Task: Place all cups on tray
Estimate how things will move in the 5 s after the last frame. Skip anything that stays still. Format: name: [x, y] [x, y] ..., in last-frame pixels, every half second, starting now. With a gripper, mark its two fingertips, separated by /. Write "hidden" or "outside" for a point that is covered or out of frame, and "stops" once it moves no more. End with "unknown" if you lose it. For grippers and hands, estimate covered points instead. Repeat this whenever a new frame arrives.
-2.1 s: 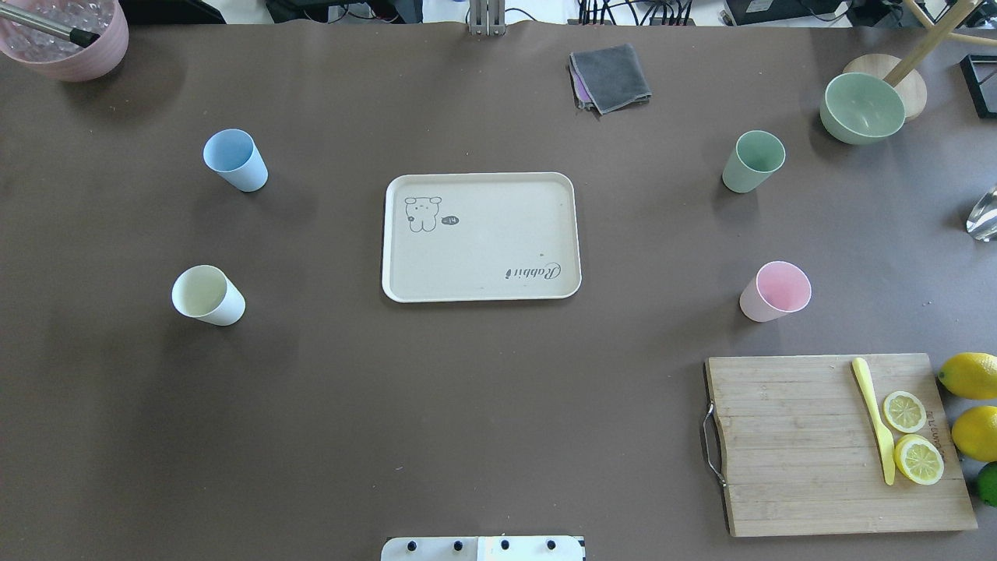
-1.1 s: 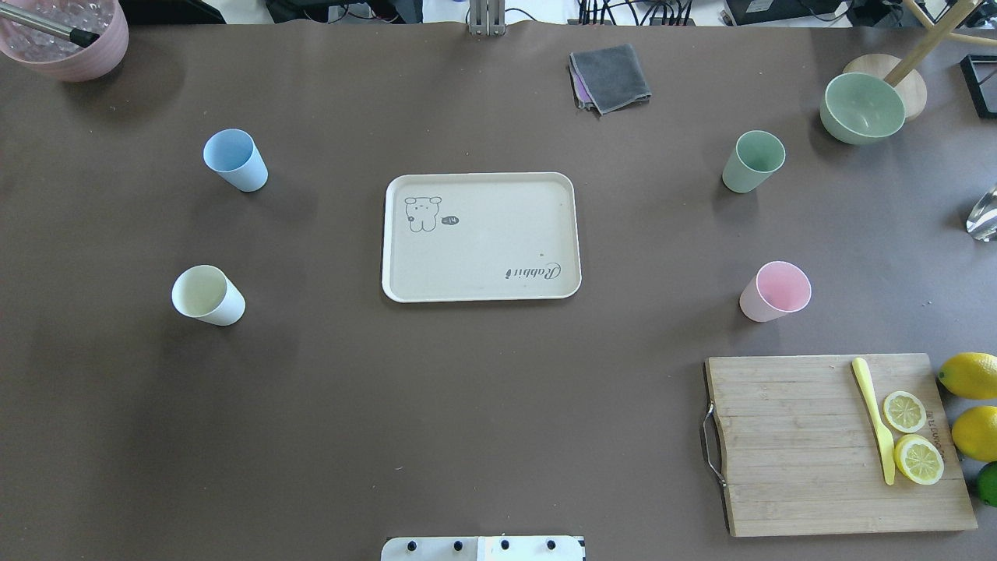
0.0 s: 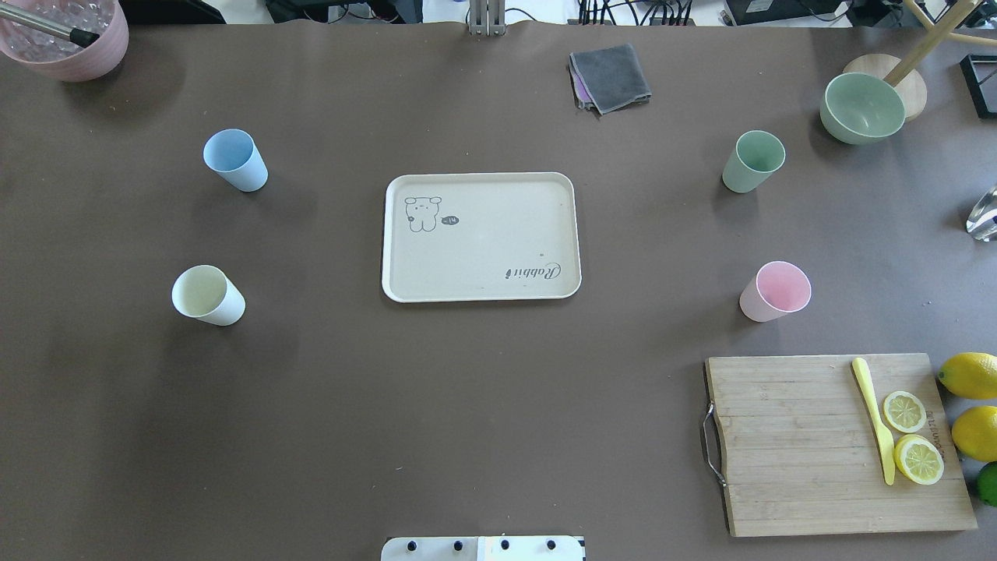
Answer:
pink cup: [776, 291] [776, 291] [776, 291] [776, 291] [776, 291] [765, 286] [723, 265] [681, 243] [604, 226] [554, 225] [540, 233]
cream cup: [209, 295] [209, 295] [209, 295] [209, 295] [209, 295] [209, 295] [209, 295] [209, 295] [209, 295] [221, 288] [308, 258]
robot's left gripper: outside outside outside outside outside/[44, 242] [14, 242]/[74, 247] [51, 265]/[111, 269] [118, 280]/[177, 283] [163, 281]/[211, 282] [192, 283]/[196, 283] [287, 239]/[289, 239]
robot's right gripper: outside [995, 225]/outside [963, 229]/outside [827, 258]/[878, 251] [785, 281]/[832, 274] [773, 282]/[809, 276] [779, 288]/[781, 288] [715, 250]/[717, 249] [620, 222]/[621, 223] [575, 229]/[577, 229] [556, 237]/[558, 237]

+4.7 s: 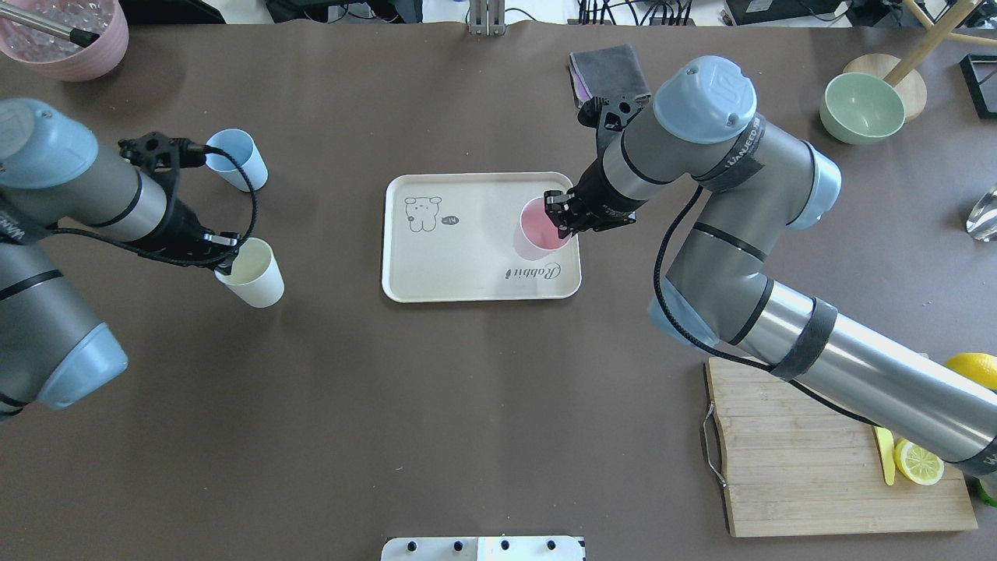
pink cup: [542, 229] [538, 237] [537, 239] [537, 238] [537, 238] [537, 238] [537, 238] [537, 239] [533, 243] stops
cream cup: [251, 273] [356, 245] [417, 237] [425, 237] stops
green cup: hidden [752, 161] hidden [752, 161] [752, 161] [752, 161] [749, 161] [710, 141] [619, 171] [537, 198] [533, 198]
robot's left gripper: [227, 266]/[229, 266] [335, 229]/[337, 229] [401, 227]/[404, 226] [355, 213]/[404, 207] [280, 177]/[341, 176] [271, 170]/[332, 170] [261, 170]/[322, 171] [205, 143]/[266, 151] [156, 121]/[214, 132] [159, 123]/[215, 131] [173, 141]/[225, 149]
robot's right gripper: [562, 231]/[564, 231] [557, 239]/[560, 239] [555, 224]/[583, 225] [636, 159]/[691, 161] [734, 125]/[787, 124] [757, 145]/[809, 143] [762, 164]/[788, 162] [727, 140]/[729, 140] [604, 172]/[606, 172] [555, 201]/[563, 201] [533, 183]/[578, 186]

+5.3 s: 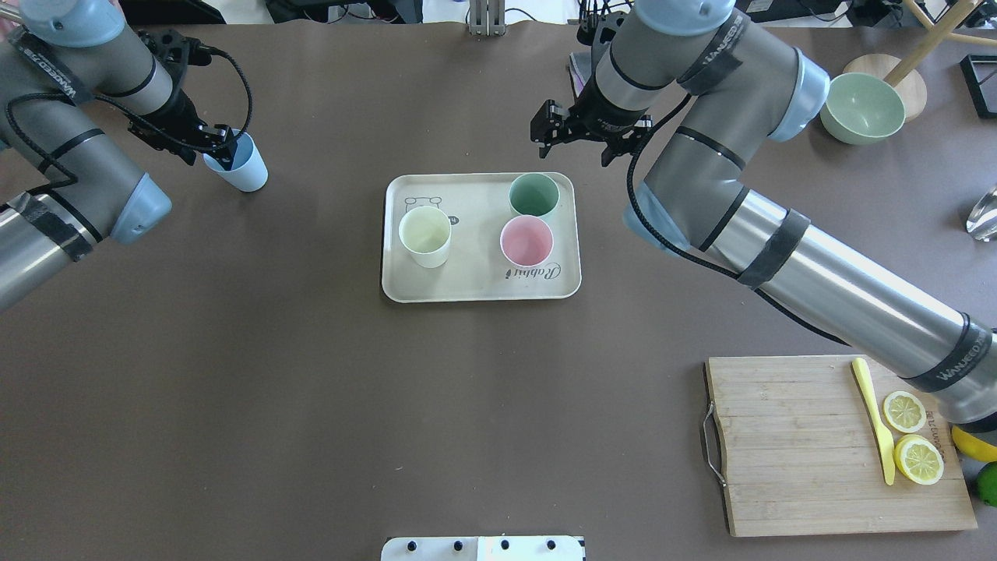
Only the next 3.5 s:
blue cup: [235, 161] [270, 142] [360, 146] [421, 173] [422, 182] stops
robot's left gripper: [190, 157]/[230, 163] [243, 143]/[245, 143] [336, 138]/[337, 138] [397, 173]/[399, 173] [376, 157]/[410, 154] [245, 134]/[302, 135] [25, 121]/[83, 136] outside
robot's right gripper: [546, 151]/[603, 159] [618, 121]/[673, 130] [706, 116]/[760, 120] [746, 130]/[799, 131] [767, 138]/[819, 138] [802, 140]/[854, 137] [885, 147]/[936, 136] [948, 164]/outside

